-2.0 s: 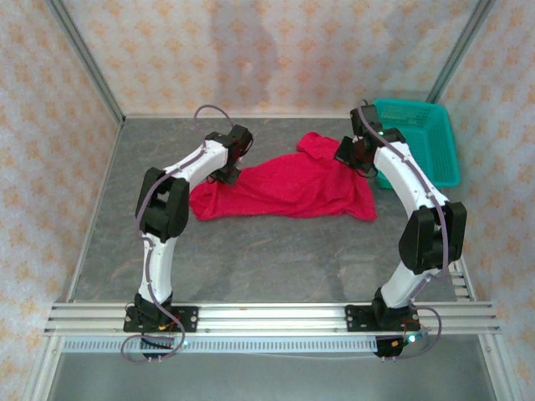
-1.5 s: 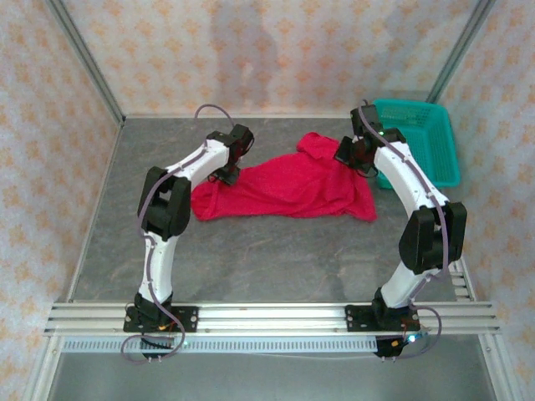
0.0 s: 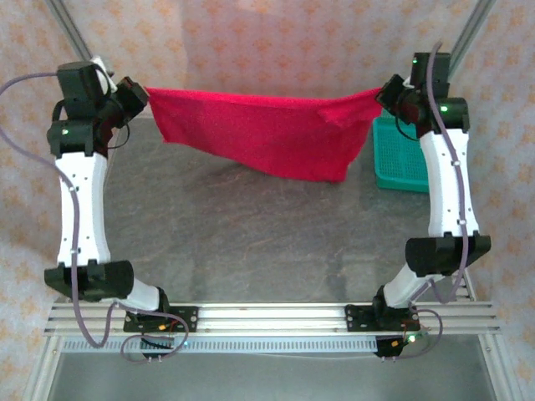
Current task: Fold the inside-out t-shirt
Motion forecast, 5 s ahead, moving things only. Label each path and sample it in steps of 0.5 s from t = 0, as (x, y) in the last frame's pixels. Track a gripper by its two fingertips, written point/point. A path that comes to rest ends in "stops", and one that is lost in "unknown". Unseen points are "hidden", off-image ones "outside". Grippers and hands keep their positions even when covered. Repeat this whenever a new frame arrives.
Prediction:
red t-shirt: (267, 131) (259, 131) (263, 175) (269, 128) (268, 126) (262, 162) (257, 194) (257, 196) (257, 194) (257, 189) (256, 185)
robot's left gripper: (142, 93)/(143, 93) (93, 69)/(94, 68) (98, 73)/(99, 73) (133, 60)/(134, 59) (141, 101)/(142, 100) (168, 230)/(168, 229) (150, 226)/(158, 216) (184, 191)/(192, 184) (192, 168)/(198, 163) (188, 157)/(195, 152) (196, 220)/(203, 216)
robot's right gripper: (385, 95)/(385, 95) (427, 64)/(427, 64) (432, 70)/(432, 70) (398, 47)/(398, 47) (385, 85)/(385, 85) (344, 223)/(344, 223) (346, 207)/(357, 221) (322, 165)/(334, 177) (318, 158)/(328, 169) (324, 153)/(339, 163) (335, 239)/(340, 241)

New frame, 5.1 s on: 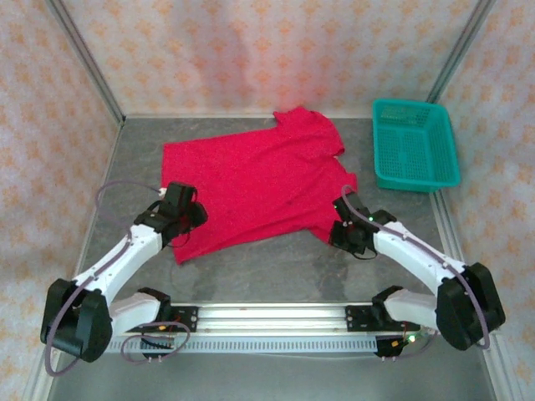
red t-shirt: (256, 184) (256, 184) (258, 186) (259, 190) (260, 193) (262, 189) (268, 179) (268, 179) (268, 179) (264, 189) (265, 189)
robot's left gripper: (193, 217)/(201, 213) (191, 215)/(199, 211) (193, 212)/(200, 209) (201, 204)/(206, 202) (194, 200)/(199, 198) (192, 195)/(195, 193) (186, 180)/(192, 178) (177, 195)/(188, 190) (177, 196)/(188, 191) (178, 189)/(189, 184) (183, 170)/(193, 164)
robot's right gripper: (335, 240)/(342, 243) (328, 240)/(337, 243) (327, 239)/(327, 239) (322, 253)/(322, 253) (309, 231)/(325, 237) (322, 193)/(336, 200) (322, 188)/(340, 193) (300, 225)/(318, 228) (294, 235)/(312, 237) (276, 258)/(294, 261) (298, 187)/(315, 194)

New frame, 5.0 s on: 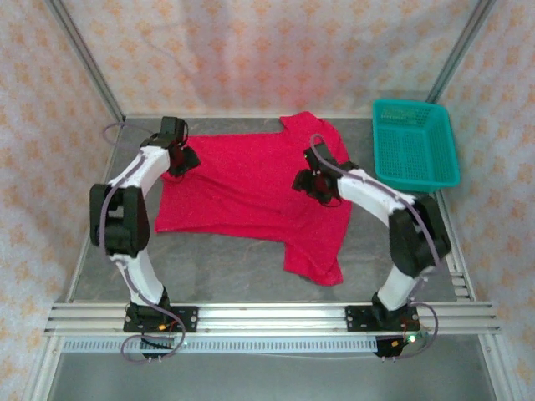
red t-shirt: (265, 189) (266, 187) (267, 184) (267, 183) (270, 179) (272, 177) stops
robot's left gripper: (183, 169)/(193, 163) (194, 148)/(202, 142) (193, 148)/(204, 141) (173, 198)/(185, 188) (171, 201)/(181, 191) (163, 179)/(175, 172) (166, 239)/(174, 235) (168, 236)/(176, 233) (168, 226)/(174, 224) (166, 229)/(177, 224) (170, 230)/(171, 230)
robot's right gripper: (299, 187)/(315, 194) (306, 193)/(323, 198) (310, 180)/(329, 186) (312, 174)/(331, 180) (319, 166)/(336, 173) (319, 157)/(335, 164) (320, 180)/(338, 189) (324, 197)/(343, 206) (325, 193)/(344, 202) (328, 191)/(347, 200) (334, 192)/(353, 201)

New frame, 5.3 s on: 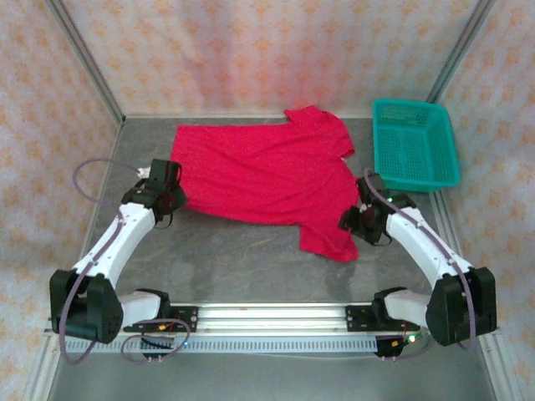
red t-shirt: (273, 174) (273, 173) (271, 164) (256, 147) (252, 158) (261, 189) (266, 205) (267, 199) (267, 199) (269, 207) (270, 211)
robot's left gripper: (170, 199)/(170, 199) (170, 198)/(170, 198) (169, 188)/(169, 188) (124, 105)/(124, 104) (51, 111)/(52, 110) (143, 107)/(143, 106) (184, 139)/(185, 139) (161, 126)/(176, 112) (203, 193)/(218, 181) (189, 223)/(205, 210) (174, 202)/(196, 186)
robot's right gripper: (344, 227)/(359, 234) (345, 248)/(356, 254) (349, 234)/(349, 234) (392, 115)/(392, 115) (487, 112)/(487, 113) (386, 87)/(386, 87) (333, 118)/(333, 118) (331, 101)/(345, 109) (314, 185)/(327, 192) (328, 222)/(341, 230) (333, 166)/(341, 172)

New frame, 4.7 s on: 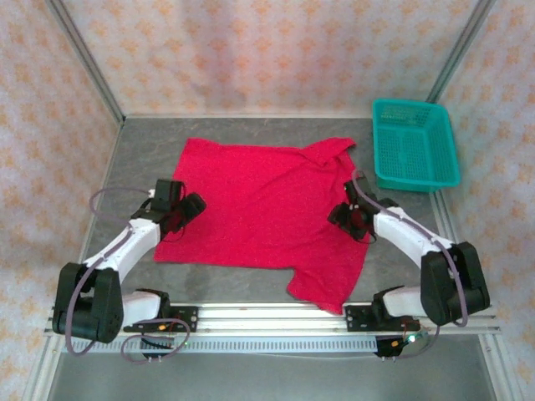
robot's left gripper: (183, 218)/(199, 204) (169, 200)/(191, 185) (170, 202)/(192, 188) (170, 202)/(192, 188) (170, 202)/(191, 188) (172, 202)/(194, 188) (184, 190)/(204, 176) (207, 149)/(225, 137) (170, 163)/(184, 147) (177, 157)/(198, 143) (183, 178)/(202, 163)
robot's right gripper: (334, 220)/(347, 228) (323, 158)/(330, 162) (314, 152)/(324, 157) (315, 160)/(326, 166) (322, 157)/(322, 157) (313, 119)/(313, 119) (307, 127)/(317, 132) (327, 148)/(337, 155) (334, 153)/(344, 160) (317, 147)/(332, 156) (321, 158)/(336, 168)

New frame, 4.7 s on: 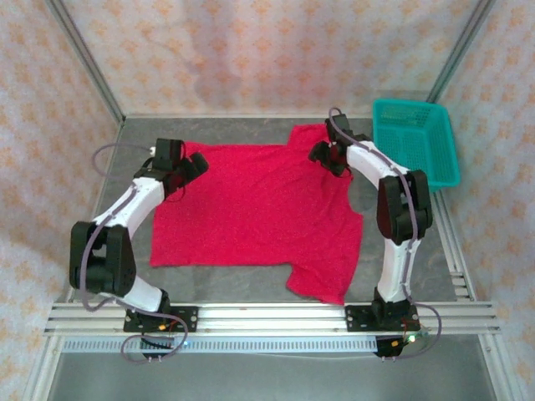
red t-shirt: (266, 208) (266, 201) (267, 193) (267, 185) (267, 184) (267, 182) (267, 182) (267, 183) (267, 183) (267, 181) (266, 176)
robot's left gripper: (179, 178)/(200, 164) (182, 163)/(201, 148) (183, 151)/(201, 137) (145, 203)/(163, 186) (152, 247)/(168, 229) (159, 226)/(160, 225) (155, 215)/(156, 214) (154, 211)/(155, 210) (155, 211)/(155, 210) (154, 210)/(155, 210) (141, 191)/(141, 191)
robot's right gripper: (314, 158)/(329, 167) (323, 145)/(337, 155) (323, 128)/(337, 138) (330, 180)/(339, 185) (333, 240)/(340, 244) (329, 254)/(342, 260) (326, 273)/(334, 276) (322, 269)/(338, 275) (329, 268)/(337, 272) (327, 272)/(327, 272) (355, 231)/(355, 231)

